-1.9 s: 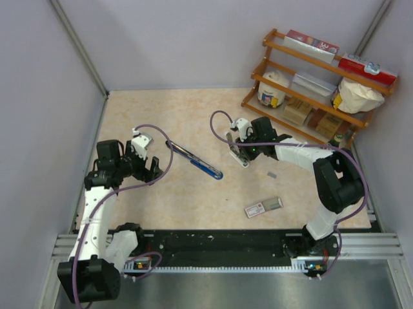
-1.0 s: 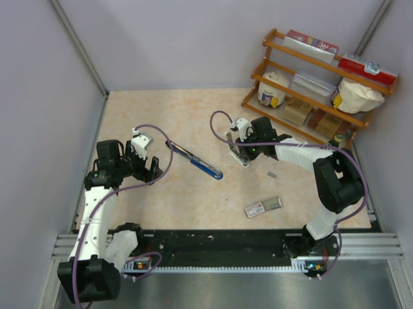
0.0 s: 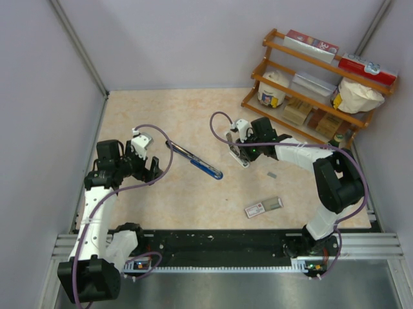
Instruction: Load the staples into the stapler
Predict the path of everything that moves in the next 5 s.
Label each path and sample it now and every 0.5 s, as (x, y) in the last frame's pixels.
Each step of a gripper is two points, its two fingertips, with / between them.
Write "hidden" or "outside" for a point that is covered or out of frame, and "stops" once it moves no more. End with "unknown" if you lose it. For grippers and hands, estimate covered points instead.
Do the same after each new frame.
robot's right gripper: (241, 157)/(242, 156) (241, 158)/(243, 157) (241, 159)/(243, 157) (241, 159)/(243, 157) (241, 161)/(244, 158) (242, 159)/(245, 156) (244, 159)/(248, 156) (245, 160)/(248, 157) (245, 161)/(249, 157) (249, 153)/(253, 149) (266, 173)/(270, 167)

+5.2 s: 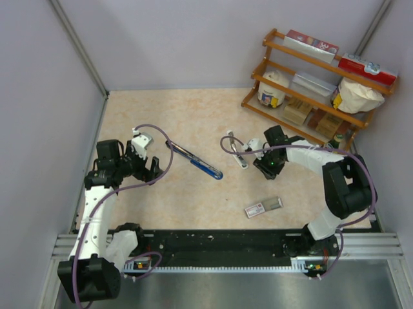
grey staple strip: (272, 175) (272, 175) (272, 175) (270, 172) (262, 160) (226, 156) (212, 163) (211, 164) stops
robot's right gripper: (268, 178)/(271, 172) (269, 178)/(272, 173) (268, 174)/(270, 172) (268, 174)/(269, 172) (258, 157)/(259, 156) (216, 155)/(217, 153) (205, 160)/(206, 158) (206, 162)/(207, 160) stops

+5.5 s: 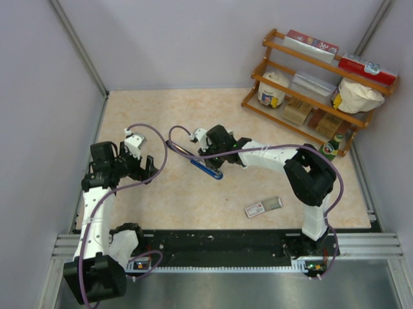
robot's right gripper: (207, 165)/(208, 164) (207, 166)/(209, 164) (208, 168)/(210, 164) (209, 162)/(212, 158) (206, 161)/(211, 156) (205, 161)/(210, 156) (207, 163)/(211, 158) (208, 163)/(212, 159) (208, 158)/(212, 153) (209, 167)/(213, 164) (209, 167)/(211, 165)

